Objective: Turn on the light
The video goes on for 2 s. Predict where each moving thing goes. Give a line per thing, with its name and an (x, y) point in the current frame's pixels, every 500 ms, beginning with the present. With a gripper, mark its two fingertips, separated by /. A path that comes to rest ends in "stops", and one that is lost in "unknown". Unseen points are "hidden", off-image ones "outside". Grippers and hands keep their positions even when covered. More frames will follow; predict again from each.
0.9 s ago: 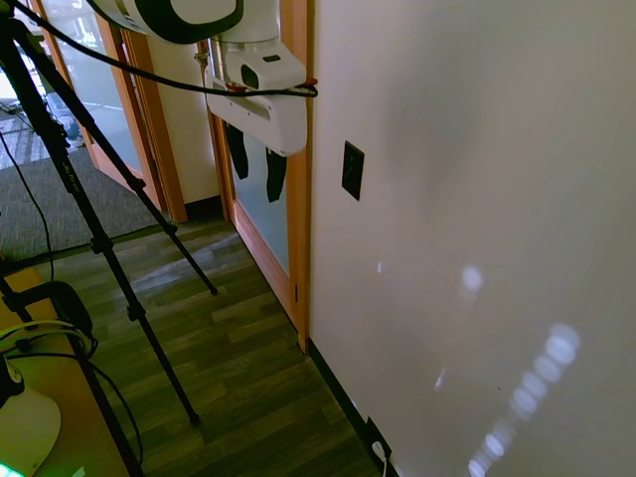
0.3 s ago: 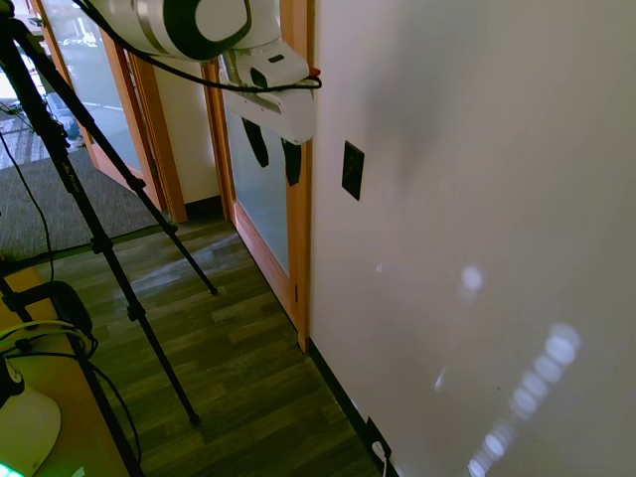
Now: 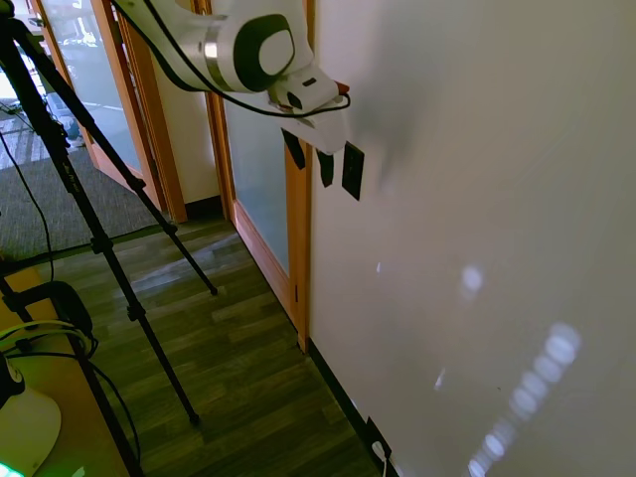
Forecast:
white robot gripper with black fingers: (301, 168)/(327, 186) (329, 168)/(354, 186) (341, 175)/(357, 187) (344, 174)/(355, 183) (347, 173)/(353, 179)

